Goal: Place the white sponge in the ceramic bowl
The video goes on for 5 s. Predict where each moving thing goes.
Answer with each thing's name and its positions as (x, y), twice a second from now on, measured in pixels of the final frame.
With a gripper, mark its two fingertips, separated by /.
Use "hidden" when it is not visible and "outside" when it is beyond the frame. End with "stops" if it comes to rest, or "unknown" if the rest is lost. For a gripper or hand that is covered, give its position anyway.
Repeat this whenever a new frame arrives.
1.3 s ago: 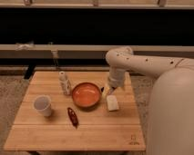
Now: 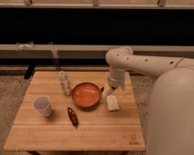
white sponge: (112, 103) (112, 103) (112, 103) (112, 103) (112, 103) (112, 103) (113, 102) (113, 101) (113, 100) (112, 99) (102, 99)
robot's right gripper: (104, 97)/(121, 91) (104, 97)/(121, 91) (104, 97)/(122, 91) (106, 99)/(123, 92) (109, 101)/(125, 95) (109, 104)/(125, 97) (106, 107)/(122, 99) (107, 107)/(119, 100) (112, 102)/(114, 101) (112, 99)/(113, 98) (98, 99)/(99, 99)

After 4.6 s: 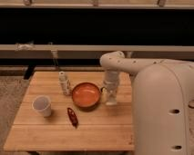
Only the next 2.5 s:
white sponge: (111, 98) (99, 99) (94, 95) (92, 95) (90, 95) (90, 96)
robot's right gripper: (110, 99)/(111, 98) (97, 99)/(98, 98) (88, 98)/(96, 93) (83, 100)/(96, 90) (82, 99)/(94, 89) (81, 99)/(94, 89)

